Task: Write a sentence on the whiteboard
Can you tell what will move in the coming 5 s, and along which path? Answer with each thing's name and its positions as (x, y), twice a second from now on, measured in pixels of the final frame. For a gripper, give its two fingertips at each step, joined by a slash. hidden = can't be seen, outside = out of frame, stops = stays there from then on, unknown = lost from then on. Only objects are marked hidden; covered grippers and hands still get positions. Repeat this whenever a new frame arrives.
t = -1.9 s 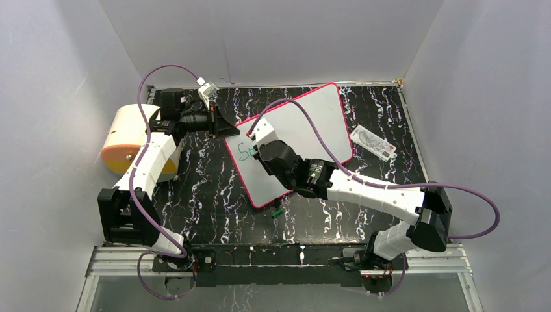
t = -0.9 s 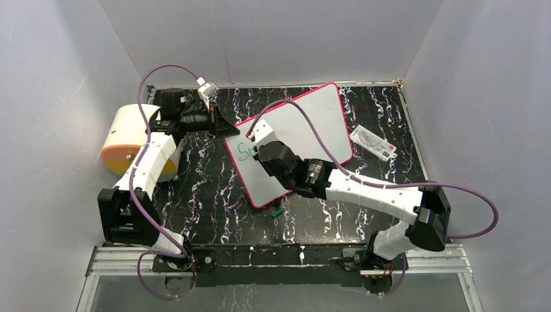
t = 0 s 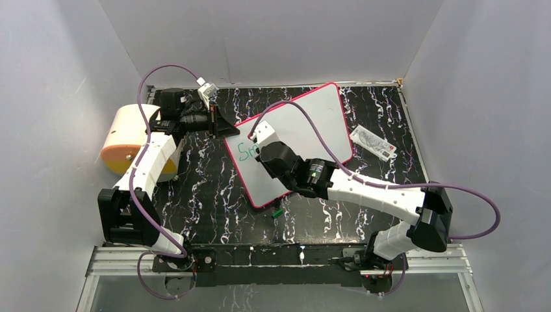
robot's right gripper: (268, 157)/(270, 155) (267, 147)/(269, 146) (265, 146)/(267, 145) (264, 145)/(266, 144) (267, 150)/(269, 149) (268, 154)/(270, 153) stops

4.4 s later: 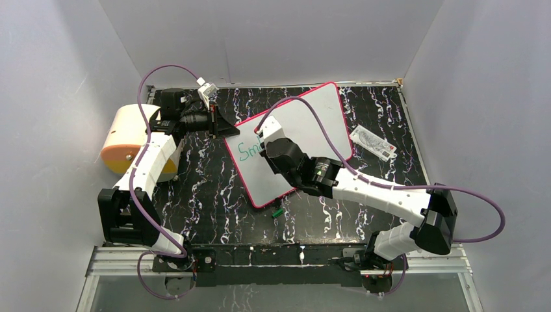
robot's right gripper: (271, 152)/(273, 151) (271, 154)/(273, 152) (272, 153)/(274, 152) (273, 151)/(275, 149) (271, 151)/(273, 149) (270, 152)/(272, 151) (271, 155)/(273, 154) (272, 156)/(274, 154) (275, 155)/(277, 154) (278, 154)/(280, 153) (282, 150)/(284, 149)

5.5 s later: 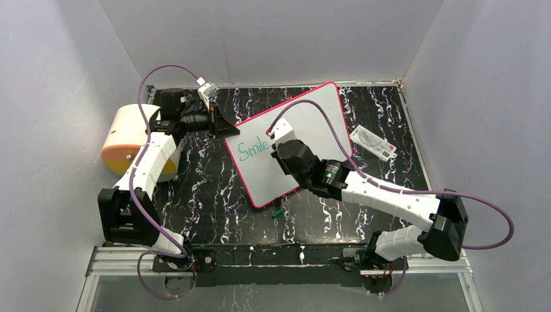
robot's right gripper: (282, 153)/(284, 151) (282, 153)/(284, 151) (281, 151)/(283, 149) (280, 150)/(283, 149) (281, 151)/(283, 150) (289, 147)/(291, 146) (290, 140)/(292, 139) (289, 139)/(291, 138) stops

